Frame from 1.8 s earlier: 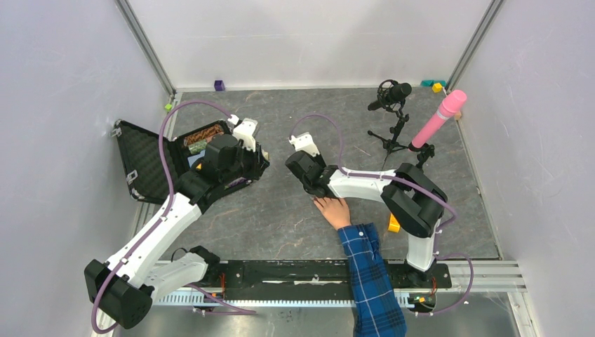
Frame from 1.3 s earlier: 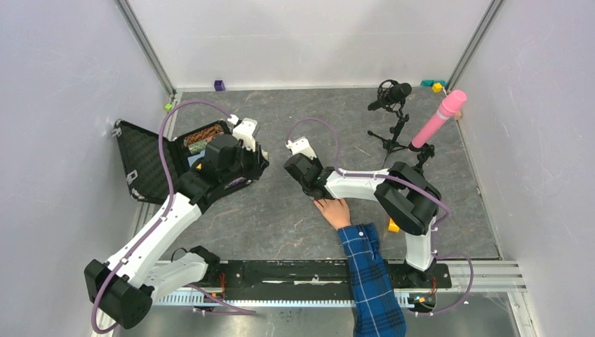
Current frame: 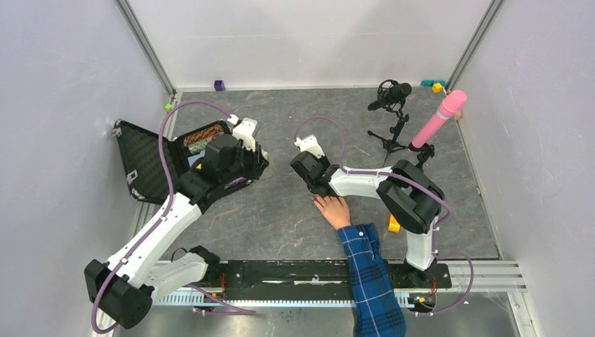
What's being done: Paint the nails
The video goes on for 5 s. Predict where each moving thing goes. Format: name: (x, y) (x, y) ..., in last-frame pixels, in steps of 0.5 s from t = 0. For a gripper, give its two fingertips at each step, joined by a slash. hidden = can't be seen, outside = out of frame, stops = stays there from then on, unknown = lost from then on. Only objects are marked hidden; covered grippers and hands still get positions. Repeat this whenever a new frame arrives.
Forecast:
pale nail polish bottle: (264, 156) (263, 156) (263, 156) (263, 156) (263, 156) (262, 156) (275, 164) (289, 174) (292, 178) stops
nail polish brush cap: hidden hidden hidden hidden hidden hidden hidden (304, 147) (298, 149) (290, 153) (289, 158)
robot's left gripper: (263, 160)/(267, 162) (263, 160)/(267, 162) (263, 161)/(267, 162) (262, 161)/(267, 162) (262, 161)/(267, 162) (261, 161)/(266, 162) (275, 166)/(279, 168) (293, 179)/(295, 183) (296, 184)/(297, 188) stops
robot's right gripper: (327, 168)/(330, 166) (319, 165)/(322, 164) (316, 168)/(319, 167) (318, 167)/(321, 166) (320, 167)/(323, 165) (325, 164)/(328, 163) (330, 142)/(334, 141) (308, 134)/(311, 132) (292, 138)/(295, 136) (282, 144)/(284, 142) (280, 149)/(282, 146)

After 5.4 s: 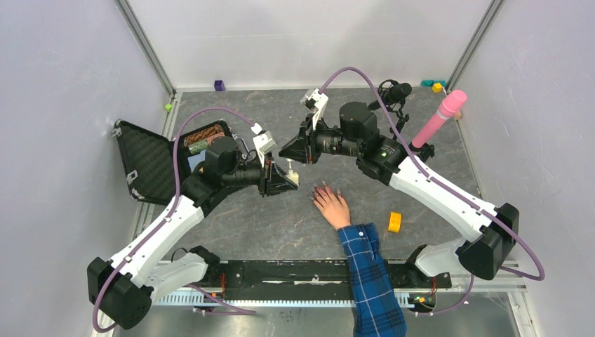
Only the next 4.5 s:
pale nail polish bottle: (293, 178) (293, 178) (292, 177) (292, 177) (291, 177) (290, 177) (287, 177) (282, 177) (280, 175) (276, 169)
nail polish brush cap: (289, 160) (289, 161) (288, 163) (288, 165) (288, 167) (286, 169) (283, 169) (279, 169) (278, 168) (276, 158)
robot's left gripper: (296, 182)/(297, 186) (295, 182)/(297, 185) (295, 182)/(297, 185) (295, 182)/(297, 185) (295, 181)/(297, 185) (294, 179)/(296, 183) (291, 177)/(293, 180) (283, 179)/(286, 181) (282, 178)/(285, 181) (280, 172)/(283, 174)
robot's right gripper: (281, 151)/(283, 148) (281, 152)/(282, 150) (281, 155)/(283, 153) (281, 157)/(282, 155) (281, 160)/(283, 157) (280, 165)/(281, 162) (278, 163)/(280, 161) (273, 165)/(276, 163) (273, 163)/(277, 161) (275, 161)/(294, 151)

